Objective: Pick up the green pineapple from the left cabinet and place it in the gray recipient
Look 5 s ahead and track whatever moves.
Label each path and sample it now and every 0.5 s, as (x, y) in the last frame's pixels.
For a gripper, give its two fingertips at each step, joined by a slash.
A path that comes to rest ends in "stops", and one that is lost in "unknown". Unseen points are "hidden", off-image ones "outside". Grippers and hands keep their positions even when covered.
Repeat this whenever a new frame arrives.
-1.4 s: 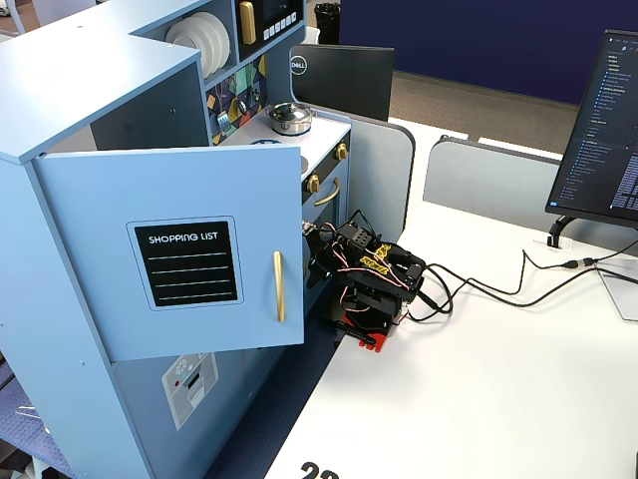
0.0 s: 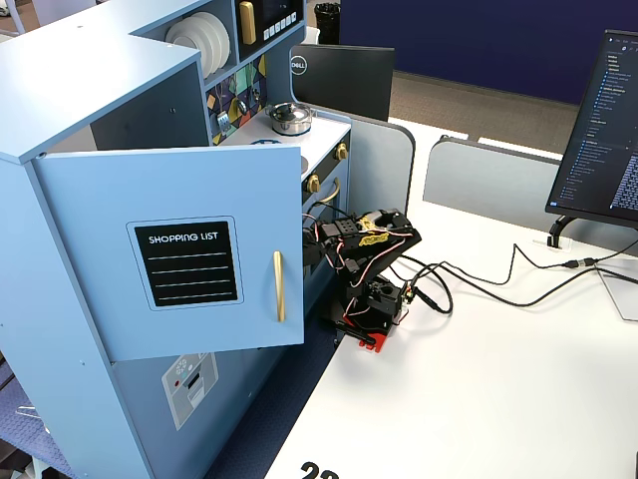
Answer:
green toy pineapple: hidden hidden hidden hidden hidden hidden (258, 139) (235, 149) hidden hidden hidden
black robot gripper: (268, 271)/(269, 260) (245, 267)/(247, 247) (223, 264)/(225, 241) (213, 256)/(216, 240) (233, 237)/(236, 222) (250, 197)/(257, 184) (250, 151)/(261, 141) (227, 160)/(238, 150) (214, 168)/(230, 151) (248, 179)/(261, 162) (277, 260)/(283, 250)

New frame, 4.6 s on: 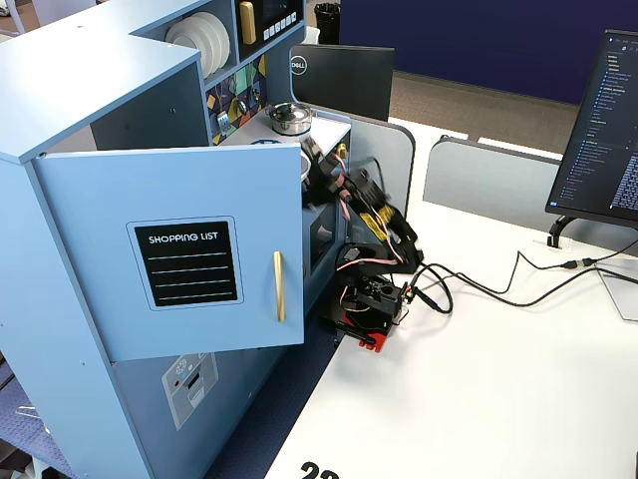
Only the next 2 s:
black robot gripper: (257, 182)/(269, 165) (282, 279)/(286, 271) (309, 292)/(313, 288) stops

